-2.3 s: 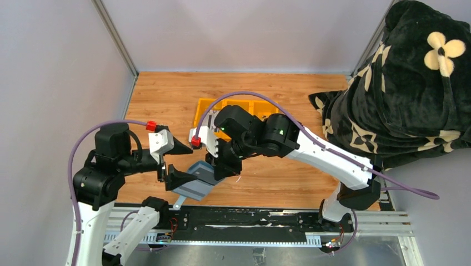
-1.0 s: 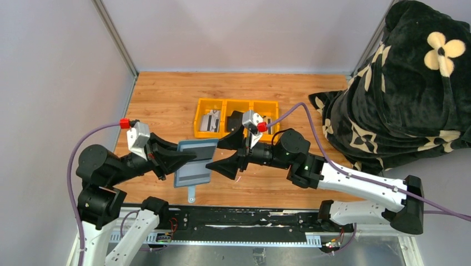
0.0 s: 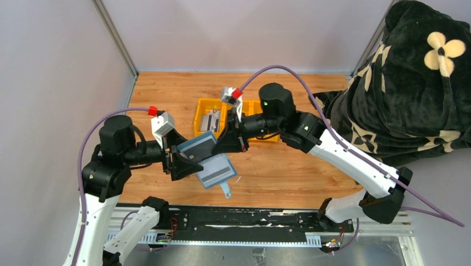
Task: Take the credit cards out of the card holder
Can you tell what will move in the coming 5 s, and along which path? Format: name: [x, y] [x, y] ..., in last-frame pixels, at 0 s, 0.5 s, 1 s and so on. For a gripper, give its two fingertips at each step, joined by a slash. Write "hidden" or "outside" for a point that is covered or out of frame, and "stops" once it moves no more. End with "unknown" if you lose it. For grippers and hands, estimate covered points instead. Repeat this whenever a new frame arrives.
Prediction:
blue card holder: [208, 160] [215, 174] [216, 172] [216, 169] [215, 164] [215, 160] [214, 156] [213, 152] [211, 149] [209, 146] [208, 145]
black credit card: [199, 149] [204, 165] [203, 165] [202, 164] [202, 161] [202, 158] [202, 155] [202, 153] [202, 150] [200, 147] [198, 146]
robot's left gripper: [198, 148]/[204, 166] [204, 162]/[205, 171] [204, 168]/[204, 171] [202, 159]/[203, 161] [205, 159]/[206, 166] [207, 167]/[207, 170] [206, 158]/[207, 160] [205, 149]/[206, 151] [205, 151]/[206, 153] [205, 150]/[206, 152] [203, 148]/[204, 151]
robot's right gripper: [212, 150]/[212, 149] [210, 166]/[210, 165] [208, 171]/[208, 163] [218, 167]/[218, 165] [220, 162]/[220, 162] [220, 163]/[220, 163] [225, 144]/[228, 134] [210, 157]/[212, 150] [208, 156]/[210, 150] [207, 150]/[210, 145] [205, 144]/[206, 143]

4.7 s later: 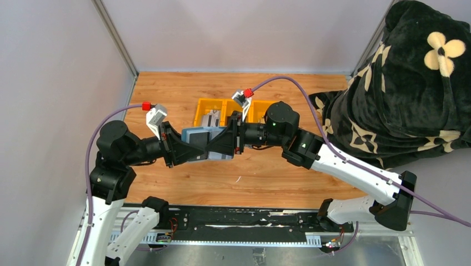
blue card holder: [208, 144] [208, 146] [209, 146] [207, 146] [208, 148] [208, 147] [199, 148] [199, 145] [203, 145] [204, 150] [203, 154]
black credit card: [198, 146] [197, 147] [200, 149] [197, 149] [201, 149] [207, 149] [207, 150] [207, 148] [216, 147] [247, 124] [260, 112]
robot's left gripper: [204, 148]/[205, 150] [204, 149]/[206, 155] [206, 154]/[206, 157] [204, 152]/[205, 155] [205, 153]/[205, 157] [205, 154]/[205, 157] [204, 152]/[205, 155] [203, 149]/[203, 152] [203, 150]/[203, 152] [202, 153]/[203, 156] [198, 159]/[198, 163]
robot's right gripper: [205, 147]/[207, 144] [206, 145]/[206, 145] [210, 147]/[210, 147] [205, 147]/[206, 146] [209, 146]/[209, 146] [217, 146]/[217, 146] [213, 147]/[213, 143] [211, 149]/[211, 145] [212, 149]/[212, 149] [251, 127]/[251, 127] [260, 119]/[260, 119]

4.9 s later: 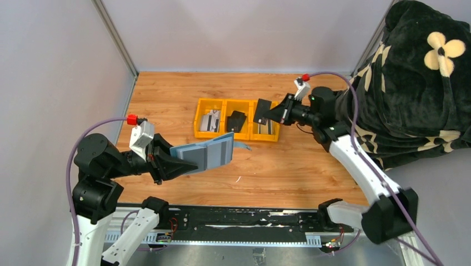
blue card holder: [203, 154] [204, 154] [206, 154] [206, 155] [206, 157] [206, 160] [205, 164] [210, 160] [209, 158] [199, 153] [196, 149]
black credit card: [263, 112] [252, 114] [240, 117] [236, 120] [235, 122] hidden hidden hidden hidden hidden hidden
robot's left gripper: [198, 160]/[198, 163] [198, 159]/[198, 163] [199, 159]/[199, 162] [199, 158]/[200, 162] [199, 161]/[199, 164] [200, 164]/[200, 168] [199, 165]/[200, 169] [195, 160]/[197, 173] [195, 154]/[198, 179] [186, 147]/[195, 174] [181, 138]/[193, 157]
robot's right gripper: [264, 114]/[264, 114] [242, 110]/[242, 110] [236, 116]/[236, 116] [233, 115]/[240, 115] [233, 100]/[246, 99] [214, 139]/[216, 124] [210, 167]/[210, 159] [212, 155]/[212, 154] [212, 150]/[212, 150] [198, 143]/[199, 143] [198, 141]/[199, 141]

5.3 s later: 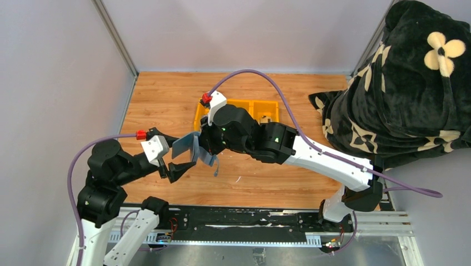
blue card holder: [195, 148] [196, 146] [197, 156] [199, 167] [200, 162] [203, 163] [208, 166] [210, 170] [208, 161] [204, 154] [203, 151]
gold credit card: hidden hidden [187, 150] [188, 161] [188, 159] [191, 160] [195, 164] [198, 170] [199, 162] [197, 156] [196, 153]
robot's left gripper: [186, 140]/[196, 161] [184, 140]/[192, 154] [180, 139]/[187, 150] [190, 161]/[191, 163] [189, 157]/[190, 160] [193, 160]/[194, 163] [199, 162]/[199, 164] [205, 159]/[204, 164] [205, 159]/[205, 160] [200, 145]/[200, 145] [201, 148]/[202, 149]
robot's right gripper: [198, 141]/[199, 140] [197, 140]/[198, 140] [201, 152]/[201, 151] [201, 162]/[202, 162] [223, 155]/[230, 137] [209, 160]/[214, 141] [211, 162]/[211, 162] [217, 170]/[217, 169] [223, 155]/[225, 142] [209, 160]/[210, 149] [204, 166]/[207, 156]

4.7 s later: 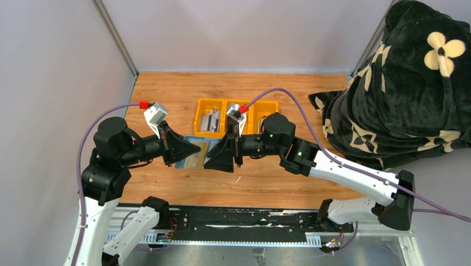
gold credit card: [196, 155] [196, 153] [197, 150] [194, 148] [194, 151] [195, 153] [196, 153] [196, 153] [201, 154] [204, 154] [215, 147]
robot's left gripper: [200, 146]/[200, 146] [202, 148]/[202, 148] [201, 143]/[202, 143] [198, 139]/[199, 139] [202, 144]/[203, 146] [200, 144]/[200, 144] [200, 140]/[200, 141] [203, 152]/[204, 156] [204, 158]/[204, 160] stops
robot's right gripper: [204, 166]/[206, 156] [205, 165]/[207, 155] [202, 159]/[207, 147] [202, 145]/[202, 145] [203, 150]/[203, 150] [201, 154]/[202, 151] [201, 151]/[201, 151] [206, 150]/[206, 150] [213, 149]/[213, 149] [209, 152]/[208, 147] [211, 149]/[211, 149]

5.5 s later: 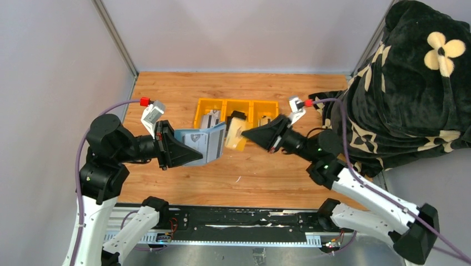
blue card holder: [200, 146] [200, 145] [200, 145] [200, 140] [199, 134] [198, 128] [197, 124] [196, 124] [198, 126] [201, 132] [200, 163]
gold credit card: [236, 134] [268, 119] [266, 124] hidden hidden hidden hidden hidden hidden hidden hidden
robot's left gripper: [202, 152]/[203, 154] [199, 150]/[199, 152] [198, 150]/[199, 152] [198, 151]/[198, 154] [198, 152]/[198, 154] [199, 138]/[200, 140] [199, 130]/[200, 132] [197, 131]/[197, 134] [196, 133]/[196, 136] [186, 127]/[194, 156] [193, 145]/[198, 173]
robot's right gripper: [242, 132]/[242, 132] [273, 115]/[273, 115] [267, 115]/[267, 115] [264, 123]/[265, 123] [255, 104]/[268, 103] [247, 119]/[249, 111] [222, 150]/[220, 134] [216, 143]/[215, 128] [216, 139]/[215, 134] [224, 135]/[225, 134] [212, 168]/[212, 167]

